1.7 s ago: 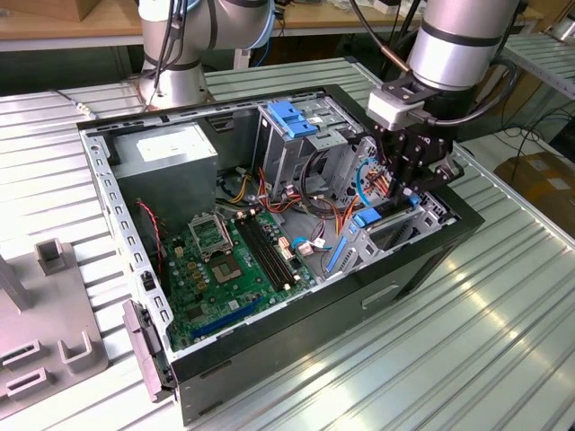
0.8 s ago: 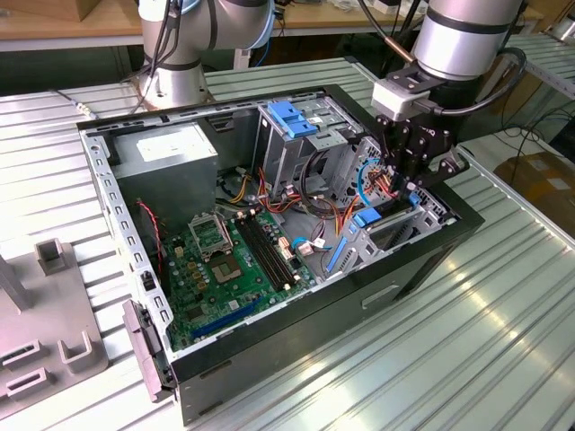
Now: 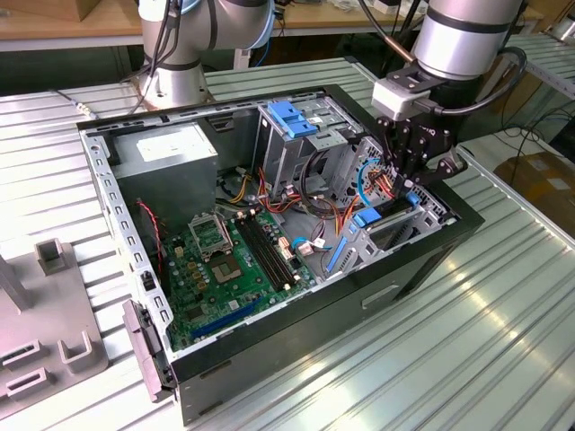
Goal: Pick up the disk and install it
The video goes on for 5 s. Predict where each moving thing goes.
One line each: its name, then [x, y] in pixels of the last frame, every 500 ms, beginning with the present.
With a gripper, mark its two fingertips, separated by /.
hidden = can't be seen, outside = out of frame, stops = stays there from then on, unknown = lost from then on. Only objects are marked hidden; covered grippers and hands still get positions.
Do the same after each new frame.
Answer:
gripper: [401, 191]/[401, 191] [401, 191]/[401, 191] [401, 190]/[402, 190] [401, 189]/[402, 189] [405, 181]/[405, 182] [406, 174]/[406, 174] [406, 167]/[406, 168] [402, 164]/[402, 164] [398, 160]/[399, 161] [393, 154]/[393, 155] [389, 152]/[390, 152]

